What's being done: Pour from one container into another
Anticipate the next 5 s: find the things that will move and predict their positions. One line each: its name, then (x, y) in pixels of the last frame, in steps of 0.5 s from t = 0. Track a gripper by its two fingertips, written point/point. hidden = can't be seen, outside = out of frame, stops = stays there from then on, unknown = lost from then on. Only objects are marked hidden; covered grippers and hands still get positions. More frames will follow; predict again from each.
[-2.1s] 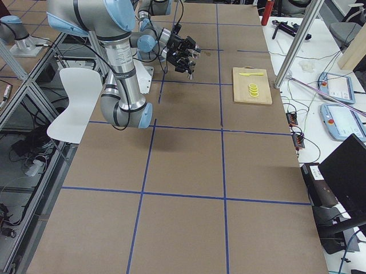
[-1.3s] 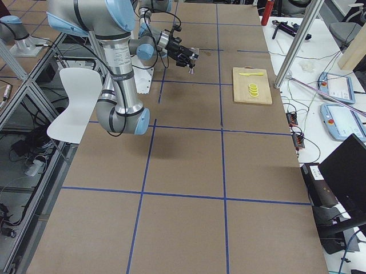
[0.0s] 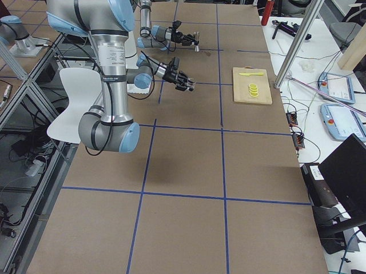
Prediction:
steel jigger: (197, 42) (197, 34) (197, 26) (196, 22) (196, 22) (194, 23) (193, 25) (192, 26) (191, 27) stops
small clear glass: (190, 84) (190, 90) (190, 95) (190, 97) (190, 97) (189, 96) stops
robot's left gripper: (195, 47)/(194, 49) (195, 38)/(195, 39) (195, 32)/(194, 33) (194, 27)/(194, 29) (193, 28)/(193, 29) (192, 30)/(192, 31) (191, 32)/(190, 33) (190, 32)/(189, 34) (189, 33)/(188, 35) stops
robot's right gripper: (193, 85)/(193, 90) (193, 97)/(193, 102) (193, 98)/(193, 104) (193, 98)/(193, 103) (193, 97)/(193, 102) (193, 96)/(192, 101) stops

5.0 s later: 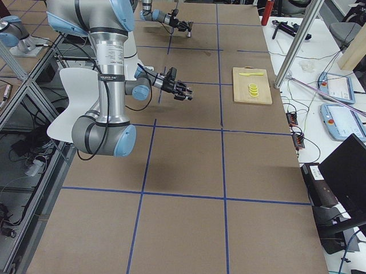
robot's left gripper: (187, 35)/(187, 36) (187, 36)/(186, 37) (187, 35)/(186, 38) (186, 33)/(184, 38) (186, 34)/(183, 39) (186, 32)/(182, 37) (183, 33)/(179, 38) (181, 33)/(176, 37) (181, 27)/(176, 32) (184, 24)/(180, 28) (191, 23)/(187, 28)

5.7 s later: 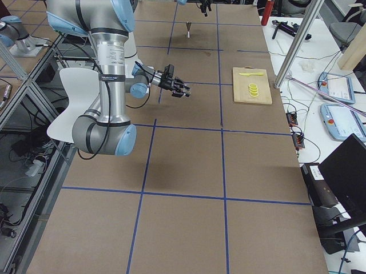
small clear glass: (186, 91) (185, 97) (184, 103) (183, 109) (181, 116) (180, 122) (180, 126) stops
robot's left gripper: (206, 18)/(202, 23) (205, 16)/(202, 20) (205, 12)/(202, 16) stops
robot's right gripper: (190, 90)/(189, 96) (188, 94)/(188, 100) (187, 102)/(186, 107) (186, 109)/(185, 115) (185, 116)/(184, 122) (184, 122)/(183, 128) (184, 126)/(183, 132) stops

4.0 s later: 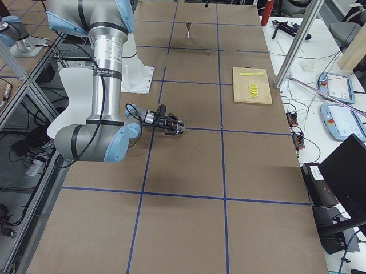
robot's right gripper: (184, 126)/(183, 132) (184, 126)/(183, 133) (184, 126)/(183, 133) (183, 125)/(182, 134) (183, 124)/(182, 134) (183, 123)/(182, 133) (182, 122)/(181, 133) (176, 119)/(175, 131) (171, 116)/(170, 128) (167, 116)/(167, 128) (171, 120)/(172, 132)

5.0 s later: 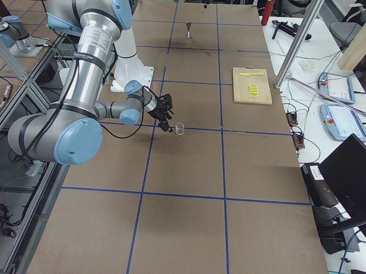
robot's left gripper: (204, 11)/(201, 15) (204, 11)/(201, 15) (205, 7)/(201, 11) outside/(203, 3) outside outside outside/(199, 2) outside/(199, 2) outside/(196, 2) stops
robot's right gripper: (171, 120)/(172, 131) (174, 126)/(177, 139) (178, 143)/(181, 159) (178, 164)/(180, 183) (178, 159)/(179, 178) (180, 154)/(181, 173) (188, 156)/(190, 175) (188, 160)/(190, 179) (187, 163)/(188, 183) stops

